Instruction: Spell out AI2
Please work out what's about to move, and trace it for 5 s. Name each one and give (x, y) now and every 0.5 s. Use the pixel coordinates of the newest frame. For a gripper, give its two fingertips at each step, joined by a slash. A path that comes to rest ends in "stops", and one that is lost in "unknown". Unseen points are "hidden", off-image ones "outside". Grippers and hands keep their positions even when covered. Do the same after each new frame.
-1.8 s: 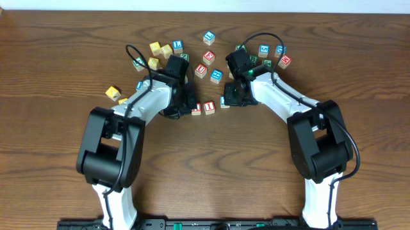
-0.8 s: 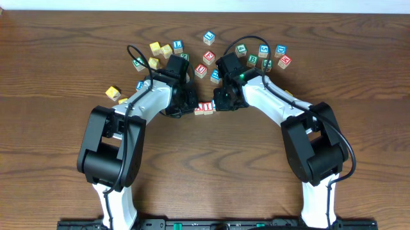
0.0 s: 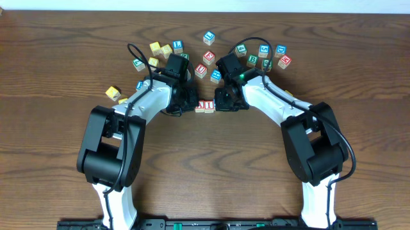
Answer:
robot's left gripper: (193, 106)/(194, 106) (190, 106)/(191, 105) (165, 76)/(166, 76) (139, 65)/(140, 65) (139, 65)/(140, 65) (139, 65)/(140, 65) (139, 65)/(140, 65) (139, 65)/(140, 65) (134, 65)/(135, 64) (101, 66)/(132, 56) (100, 69)/(133, 58)
robot's right gripper: (224, 106)/(224, 106) (225, 107)/(225, 107) (228, 98)/(228, 98) (210, 112)/(210, 112) (207, 117)/(207, 117) (207, 116)/(207, 116) (207, 115)/(207, 115) (207, 114)/(207, 114) (212, 106)/(212, 106) (277, 79)/(287, 81) (297, 78)/(333, 89)

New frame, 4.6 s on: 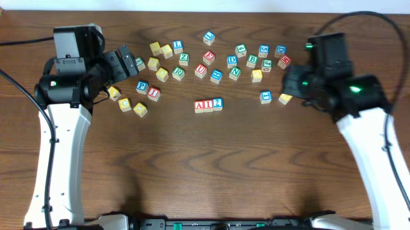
robot's left gripper: (100, 69)/(133, 58) (100, 69)/(133, 58) (100, 69)/(133, 58) (100, 69)/(133, 58) (100, 69)/(133, 58) (100, 69)/(133, 58) (100, 69)/(133, 58) (100, 69)/(133, 58) (85, 75)/(122, 66) (87, 107)/(126, 104) (94, 128)/(132, 127)
robot's right gripper: (286, 78)/(304, 83) (297, 78)/(333, 90) (298, 71)/(335, 81) (315, 85)/(353, 91) (308, 123)/(342, 127) (303, 127)/(335, 131) stops

